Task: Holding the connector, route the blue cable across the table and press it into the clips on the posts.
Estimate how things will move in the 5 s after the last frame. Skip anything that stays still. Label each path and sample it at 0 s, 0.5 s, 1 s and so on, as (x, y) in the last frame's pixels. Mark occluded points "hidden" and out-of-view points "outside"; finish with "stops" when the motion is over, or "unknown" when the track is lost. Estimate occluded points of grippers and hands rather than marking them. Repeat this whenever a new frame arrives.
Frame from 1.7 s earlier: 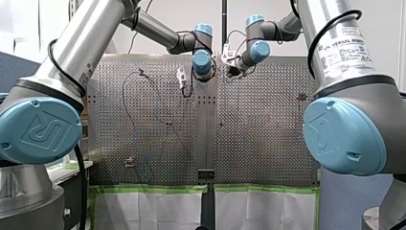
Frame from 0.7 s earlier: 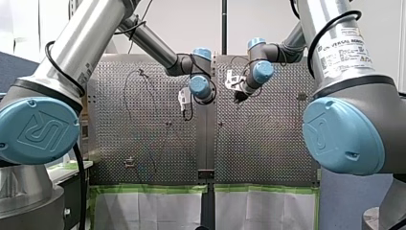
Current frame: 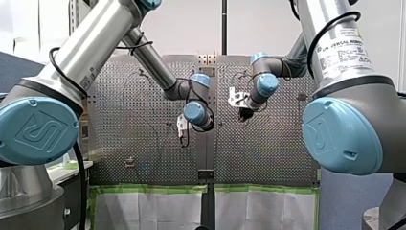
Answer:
blue cable with connector: (174, 116) (175, 116) (176, 116) (178, 115) (179, 114) (179, 113) stops
robot's left gripper: (211, 124) (215, 124) (215, 126) (212, 125) (208, 123) (209, 119) (209, 122) (209, 122) (218, 111) (226, 114) (235, 125)
robot's right gripper: (241, 117) (242, 126) (242, 127) (244, 123) (247, 123) (249, 121) (248, 121) (248, 121) (251, 121) (256, 116) (257, 114)

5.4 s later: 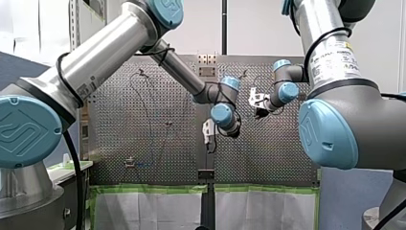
robot's left gripper: (236, 131) (240, 121) (237, 126) (241, 124) (239, 118) (238, 131) (241, 125) (239, 124) (237, 109) (239, 90) (241, 82)
robot's right gripper: (257, 114) (257, 114) (257, 115) (258, 115) (257, 115) (256, 115) (256, 115) (256, 114) (257, 100) (261, 83) (259, 75)

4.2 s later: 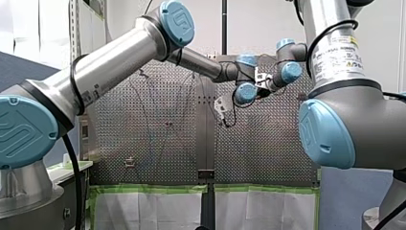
robot's left gripper: (237, 99) (240, 86) (242, 81) (240, 77) (234, 76) (233, 81) (235, 81) (235, 83) (243, 72) (232, 62) (218, 51)
robot's right gripper: (258, 94) (261, 79) (258, 70) (257, 68) (258, 69) (260, 72) stops

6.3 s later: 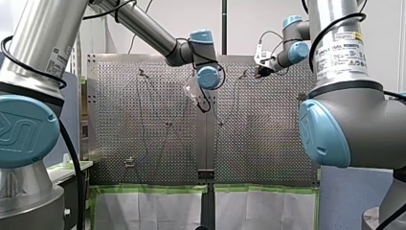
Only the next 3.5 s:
robot's left gripper: (213, 74) (208, 85) (203, 95) (195, 104) (186, 114) (179, 123) stops

